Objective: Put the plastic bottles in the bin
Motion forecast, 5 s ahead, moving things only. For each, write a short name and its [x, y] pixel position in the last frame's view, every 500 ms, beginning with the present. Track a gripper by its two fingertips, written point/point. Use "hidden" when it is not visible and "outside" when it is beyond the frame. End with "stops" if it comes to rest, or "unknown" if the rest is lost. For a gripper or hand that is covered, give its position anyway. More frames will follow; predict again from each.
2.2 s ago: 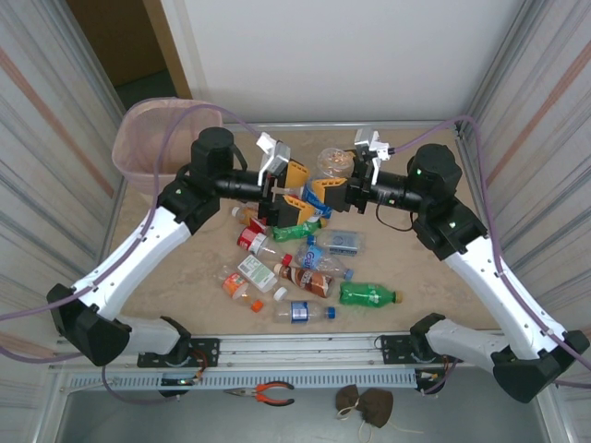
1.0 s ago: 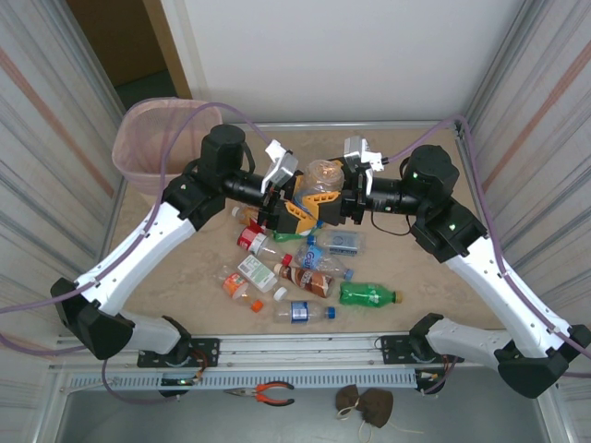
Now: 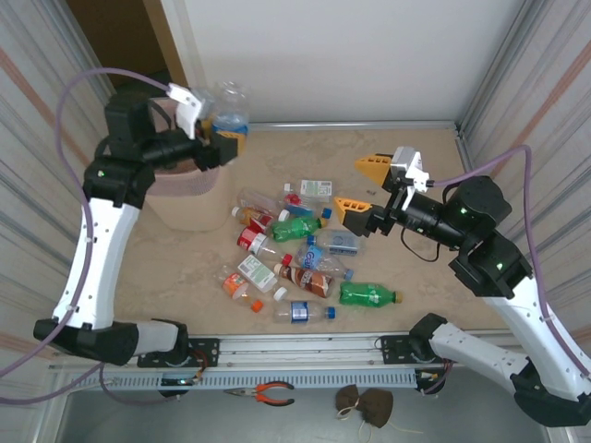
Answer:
clear bottle with blue label and white cap: [229, 121] [190, 124] [177, 143] hidden hidden hidden hidden hidden hidden hidden hidden
green bottle with yellow cap: [369, 294] [369, 294] [369, 294] [369, 294] [369, 294] [369, 294] [369, 294] [369, 295] [369, 296] [366, 296] [352, 280]
robot's left gripper: [229, 124]/[243, 138] [171, 125]/[189, 126] [174, 155]/[190, 154] [178, 174]/[196, 172] [178, 173]/[198, 170] [173, 153]/[194, 151] [167, 138]/[189, 137] [166, 135]/[189, 135] [169, 134]/[191, 133] [170, 136]/[191, 134] [174, 134]/[193, 133]
robot's right gripper: [337, 198]/[356, 165] [336, 197]/[355, 166] [334, 197]/[354, 168] [332, 196]/[352, 169] [332, 197]/[354, 173] [334, 227]/[353, 202] [339, 278]/[347, 251] [350, 301]/[352, 275] [355, 310]/[356, 287] [355, 308]/[356, 289] [338, 290]/[341, 270]

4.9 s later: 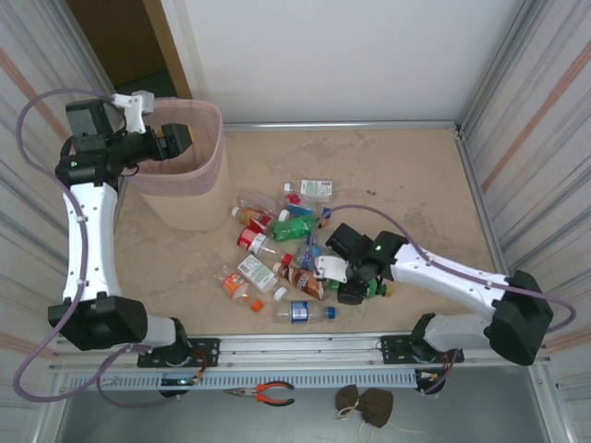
green bottle with yellow cap: [358, 286] [326, 258] [325, 230] [324, 202] [323, 174] [321, 174] [306, 164] [283, 148] [228, 117] [161, 103] [158, 137]
robot's left gripper: [173, 134]/[192, 133] [187, 131]/[201, 133] [245, 141]/[255, 157] [282, 166]/[284, 196] [307, 178]/[305, 211] [325, 181]/[326, 210] [324, 181]/[327, 202] [310, 171]/[316, 190] [229, 124]/[244, 135] [159, 113]/[178, 116] [151, 146]/[171, 147]
robot's right gripper: [343, 295]/[345, 275] [311, 266]/[318, 246] [296, 228]/[304, 207] [296, 201]/[307, 181] [309, 167]/[324, 156] [305, 167]/[320, 156] [305, 167]/[320, 156] [320, 169]/[343, 154] [342, 168]/[369, 155] stops

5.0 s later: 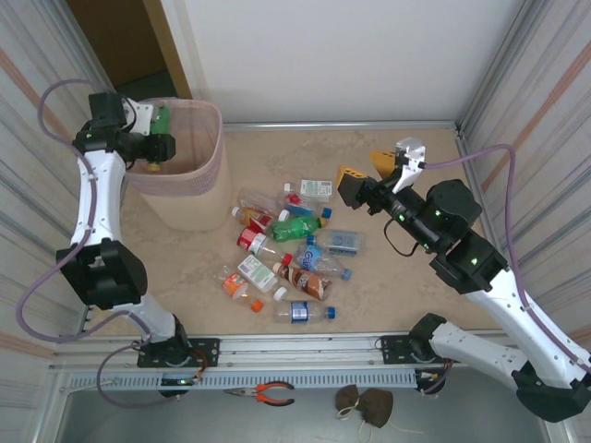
green bottle with yellow cap: [158, 137] [159, 157] [160, 170] [162, 171] stops
clear water bottle with dark blue label and blue cap: [303, 312] [303, 312] [303, 312] [303, 312] [303, 312] [303, 312] [303, 312] [303, 312] [300, 311] [298, 293] [300, 228]
robot's left gripper: [151, 145]/[171, 147] [154, 166]/[175, 167] [154, 168]/[177, 169] [161, 159]/[183, 159] [160, 134]/[182, 134] [160, 123]/[183, 124] [161, 124]/[183, 124] [161, 124]/[184, 125] [163, 126]/[185, 127] [165, 125]/[186, 126] [177, 119]/[193, 121]
robot's right gripper: [343, 167]/[371, 155] [341, 167]/[370, 156] [340, 168]/[369, 157] [339, 177]/[368, 168] [328, 222]/[350, 202] [316, 295]/[321, 266] [331, 322]/[329, 296] [329, 322]/[326, 305] [327, 318]/[326, 307] [321, 308]/[321, 297] [313, 258]/[318, 250]

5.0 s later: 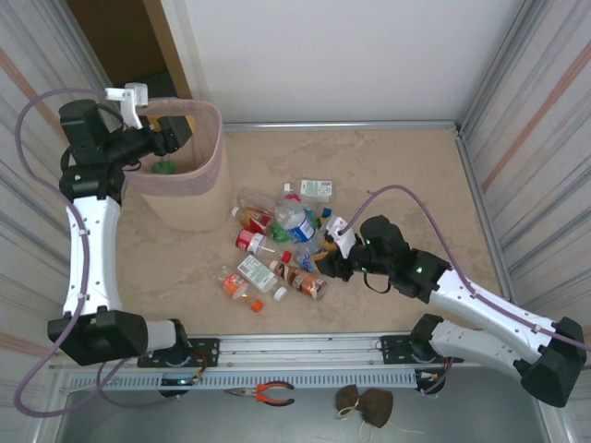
clear water bottle with dark blue label and blue cap: [300, 228] [294, 191] [294, 177] [295, 174] [297, 171] [298, 169] [279, 156] [244, 136] [210, 115] [197, 132] [184, 149]
robot's left gripper: [177, 119]/[194, 121] [248, 132]/[266, 138] [276, 150]/[297, 154] [293, 163]/[312, 167] [296, 171]/[312, 174] [296, 173]/[311, 176] [296, 171]/[309, 174] [284, 161]/[298, 164] [204, 121]/[219, 118] [161, 128]/[171, 111] [180, 152]/[183, 130]
robot's right gripper: [312, 257]/[318, 249] [298, 214]/[306, 209] [294, 207]/[302, 202] [296, 203]/[304, 199] [297, 201]/[305, 197] [298, 200]/[307, 195] [299, 199]/[308, 194] [305, 197]/[326, 187] [327, 200]/[350, 191] [328, 202]/[350, 192] [330, 204]/[353, 195]

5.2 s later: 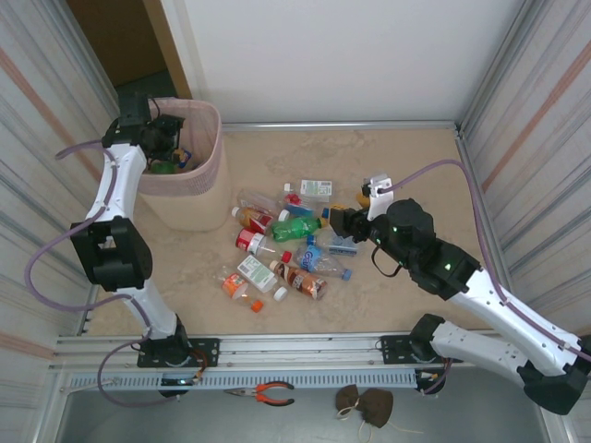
brown coffee bottle: [299, 280] [299, 280] [299, 280] [299, 280] [298, 280] [297, 280] [295, 281] [292, 269] [284, 240] [284, 210] [289, 192]
robot's left gripper: [181, 150]/[184, 128] [180, 141]/[183, 117] [170, 135]/[179, 116] [173, 153]/[185, 140] [171, 145]/[184, 133] [172, 128]/[186, 118] [173, 128]/[186, 119] [179, 133]/[191, 124] [218, 136]/[228, 134] [264, 150]/[273, 154] [271, 152]/[279, 158]
robot's right gripper: [333, 205]/[356, 197] [339, 206]/[364, 202] [325, 227]/[346, 217] [303, 274]/[319, 258] [302, 288]/[316, 271] [303, 297]/[317, 280] [304, 298]/[315, 284] [303, 291]/[314, 277] [292, 265]/[304, 251] [283, 229]/[297, 214] [290, 212]/[305, 199]

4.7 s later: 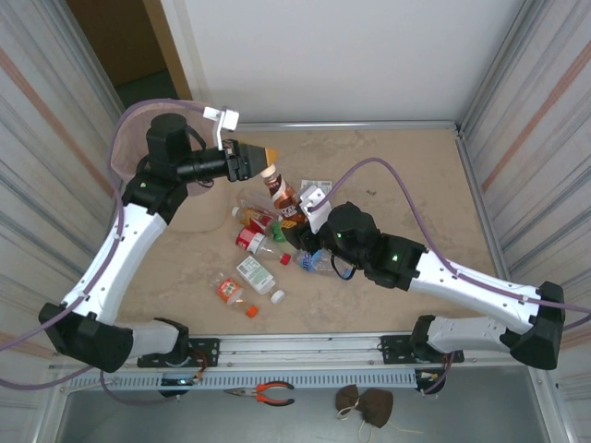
brown coffee bottle: [285, 199] [292, 186] [275, 176] [257, 165] [192, 131] [170, 121] [167, 136] [166, 155] [167, 170] [179, 173] hidden
robot's left gripper: [268, 152]/[276, 156] [275, 153]/[281, 160] [279, 153]/[282, 158] [252, 138]/[258, 140] [148, 101]/[154, 98] [131, 96]/[137, 91] [149, 128]/[154, 121] [150, 133]/[158, 124] [146, 131]/[156, 122] [153, 126]/[165, 119] [205, 167]/[219, 166]
robot's right gripper: [285, 220]/[300, 206] [290, 208]/[306, 195] [286, 210]/[302, 196] [287, 213]/[308, 193] [297, 209]/[320, 190] [297, 211]/[320, 192] [297, 215]/[320, 197] [299, 217]/[322, 198] [301, 219]/[325, 201] [309, 218]/[334, 204] [311, 220]/[336, 206]

